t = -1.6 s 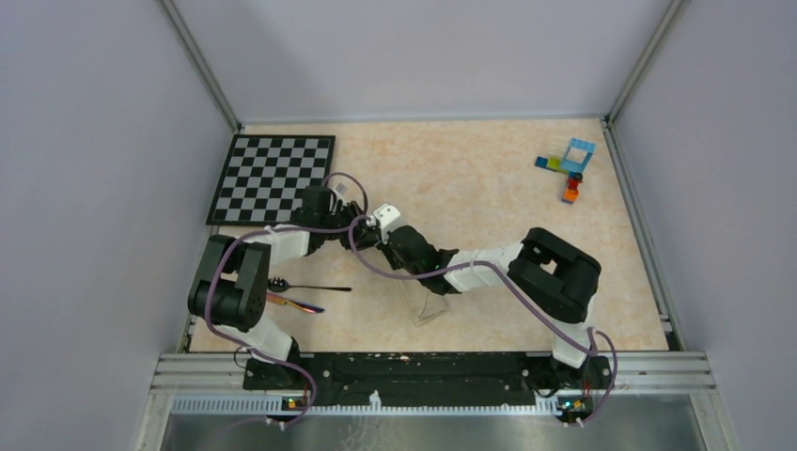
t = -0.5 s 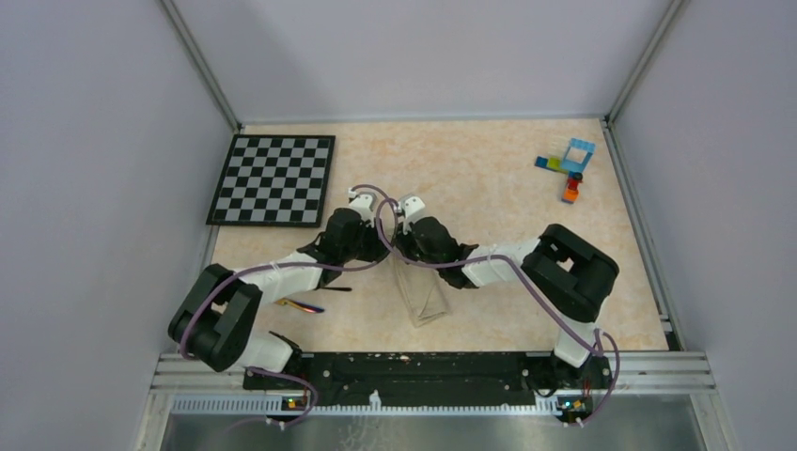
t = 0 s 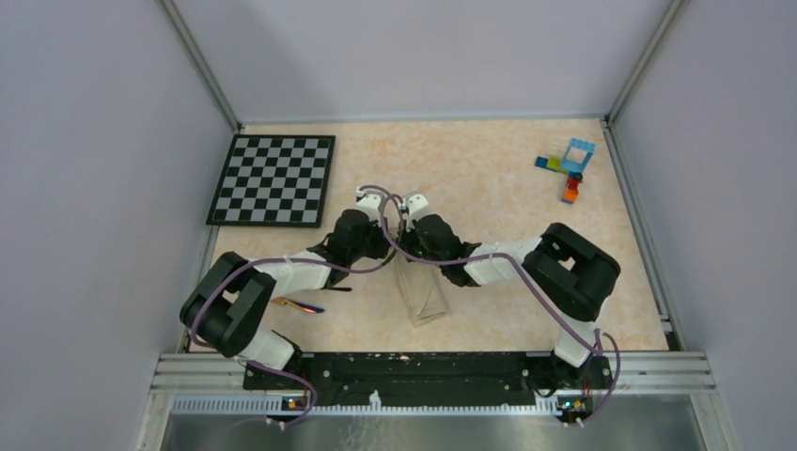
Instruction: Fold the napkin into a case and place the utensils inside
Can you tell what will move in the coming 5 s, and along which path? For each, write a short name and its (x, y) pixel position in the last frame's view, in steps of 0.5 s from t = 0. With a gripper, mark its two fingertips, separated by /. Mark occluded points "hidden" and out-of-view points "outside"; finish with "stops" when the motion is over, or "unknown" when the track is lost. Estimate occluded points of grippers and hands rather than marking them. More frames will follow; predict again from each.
robot's left gripper: (384, 239)/(392, 241) (385, 240)/(392, 242) (384, 238)/(391, 239) (389, 236)/(389, 236) (390, 238)/(390, 238) (390, 238)/(390, 238) (390, 238)/(390, 238) (389, 235)/(389, 235) (387, 237)/(387, 237) (382, 241)/(382, 241) (363, 239)/(373, 234)
robot's right gripper: (398, 240)/(398, 240) (398, 240)/(398, 240) (398, 240)/(398, 240) (397, 241)/(397, 241) (400, 246)/(400, 246) (398, 247)/(398, 247) (399, 246)/(399, 246) (396, 243)/(396, 243) (389, 238)/(389, 238) (383, 243)/(384, 243) (381, 248)/(386, 246)

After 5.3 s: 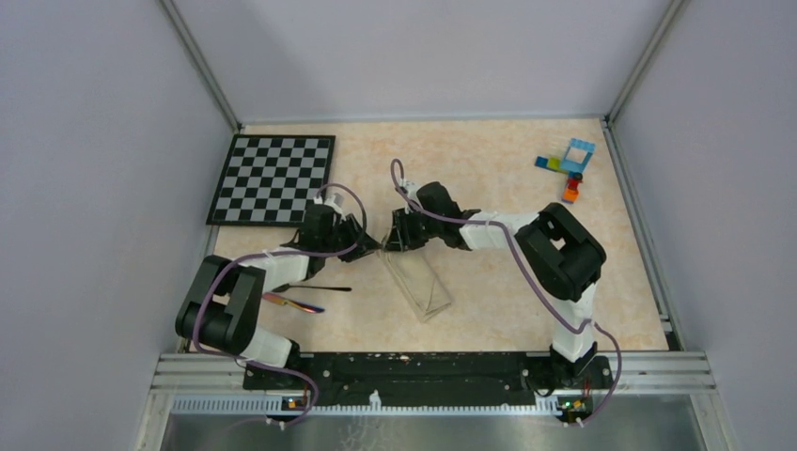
robot's left gripper: (374, 249)/(380, 245) (376, 254)/(376, 254) (377, 253)/(377, 253) (376, 250)/(376, 250) (376, 247)/(378, 246) (375, 235)/(378, 234) (387, 240)/(389, 239) (385, 235)/(386, 235) (386, 249)/(386, 249) (387, 238)/(389, 237) (388, 245)/(388, 245)
robot's right gripper: (386, 248)/(392, 246) (387, 246)/(387, 246) (387, 246)/(390, 245) (387, 243)/(387, 243) (383, 243)/(386, 243) (387, 250)/(387, 250) (385, 251)/(385, 251) (391, 250)/(391, 250) (397, 251)/(397, 251) (403, 262)/(405, 261) (412, 292)/(413, 292)

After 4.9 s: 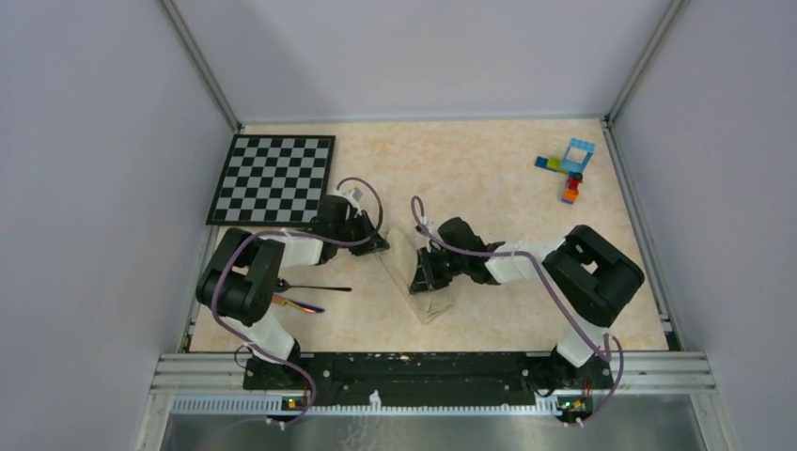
beige cloth napkin: (416, 277) (413, 274) (410, 275) (406, 276) (392, 292) (407, 284) (424, 274) (425, 275) (425, 272) (420, 269) (413, 235)
robot's left gripper: (387, 246)/(388, 246) (388, 245)/(393, 243) (356, 218)/(372, 208) (320, 230)/(341, 217) (315, 238)/(338, 223) (316, 238)/(338, 224) (350, 242)/(368, 232) (401, 245)/(409, 240) (397, 240)/(410, 234) (378, 225)/(398, 222) (358, 244)/(379, 244)
robot's right gripper: (410, 291)/(411, 290) (410, 301)/(424, 287) (394, 285)/(409, 269) (402, 278)/(405, 275) (386, 278)/(386, 278) (398, 284)/(398, 284) (439, 248)/(451, 249) (448, 301)/(449, 301) (456, 285)/(459, 284) (428, 317)/(442, 313) (441, 232)/(456, 236)

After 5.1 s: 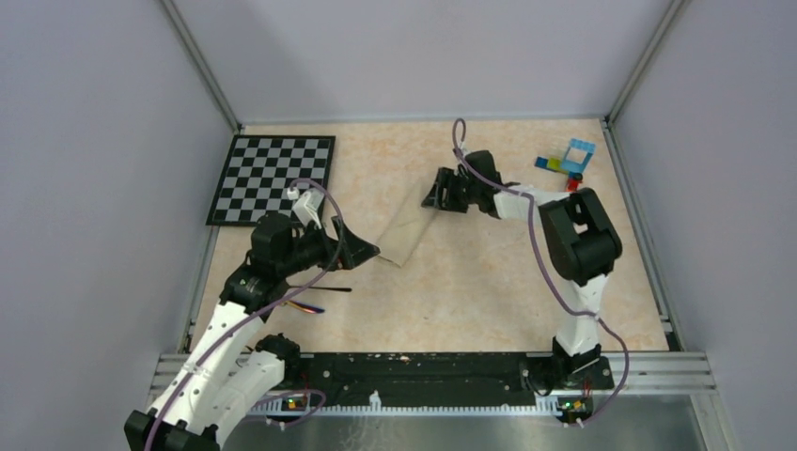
beige cloth napkin: (411, 223) (405, 218) (375, 208) (372, 200) (361, 203) stops
black spoon: (309, 287) (309, 287) (309, 287) (309, 287) (309, 287) (309, 287) (309, 287) (309, 287) (309, 284) (310, 261) (369, 242)
robot's left gripper: (357, 249)/(378, 248) (355, 257)/(375, 255) (349, 262)/(371, 259) (348, 263)/(370, 259) (333, 270)/(357, 255) (294, 291)/(312, 259) (285, 301)/(294, 275) (298, 295)/(301, 280) (299, 284)/(299, 284) (297, 254)/(297, 254) (373, 227)/(373, 227)
robot's right gripper: (423, 205)/(437, 208) (415, 231)/(429, 234) (378, 217)/(387, 218) (381, 190)/(398, 195) (361, 189)/(377, 190) (394, 219)/(414, 216) (396, 250)/(414, 245) (396, 247)/(413, 242) (398, 245)/(416, 240) (401, 243)/(419, 237) (398, 222)/(409, 218)

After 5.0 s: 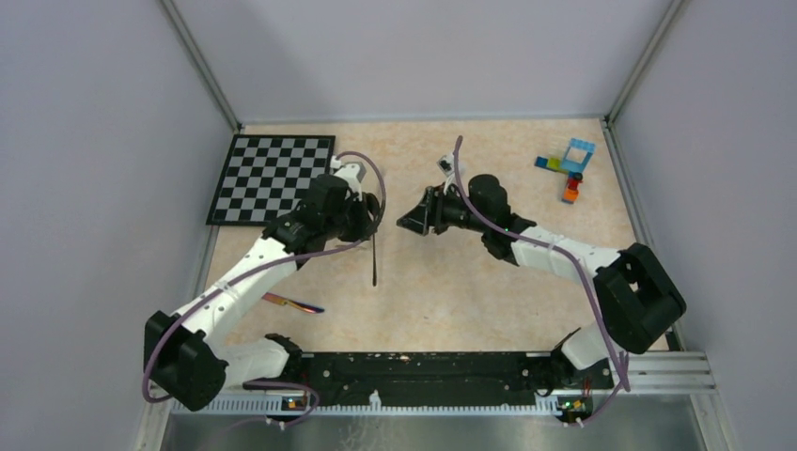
black spoon: (374, 240) (379, 241) (380, 237) (381, 227) (380, 150) (373, 156) (369, 178) (364, 186) (361, 196) (360, 206) (361, 206)
robot's left gripper: (374, 228)/(374, 228) (383, 233)/(383, 233) (386, 230)/(386, 230) (368, 216)/(388, 217) (361, 217)/(365, 215) (356, 234)/(356, 234) (356, 243)/(356, 243) (356, 243)/(356, 243) (356, 243)/(356, 243) (353, 243)/(357, 241) (354, 257)/(356, 255)
robot's right gripper: (398, 220)/(409, 216) (390, 200)/(396, 198) (385, 204)/(390, 203) (390, 192)/(390, 192) (392, 121)/(392, 121) (384, 129)/(384, 129) (379, 151)/(379, 151) (373, 153)/(373, 153) (369, 167)/(369, 167) (367, 178)/(367, 178) (368, 180)/(368, 180)

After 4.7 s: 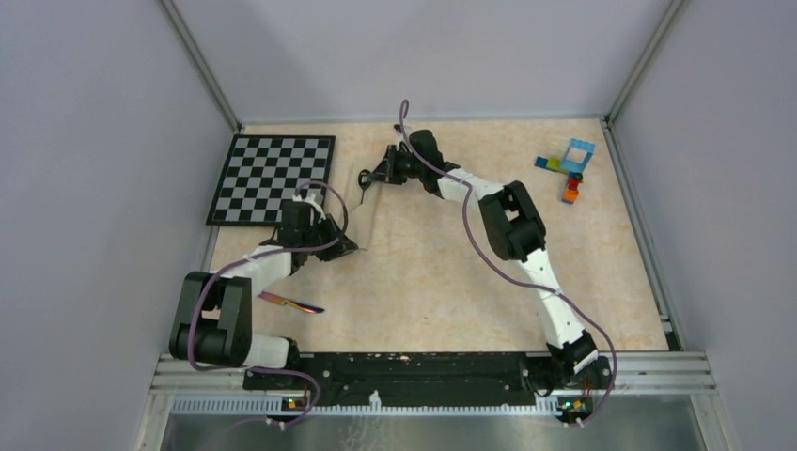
robot's left gripper: (353, 248)/(356, 246) (355, 256)/(357, 255) (356, 255)/(358, 254) (355, 254)/(357, 253) (354, 255)/(357, 252) (329, 262)/(351, 247) (277, 308)/(294, 276) (292, 317)/(297, 297) (294, 314)/(298, 299) (296, 300)/(296, 300) (276, 298)/(276, 298)
robot's right gripper: (367, 180)/(367, 180) (369, 174)/(369, 174) (375, 174)/(375, 174) (375, 181)/(375, 181) (374, 183)/(377, 183) (381, 166)/(397, 165) (386, 237)/(402, 231) (398, 233)/(414, 226) stops

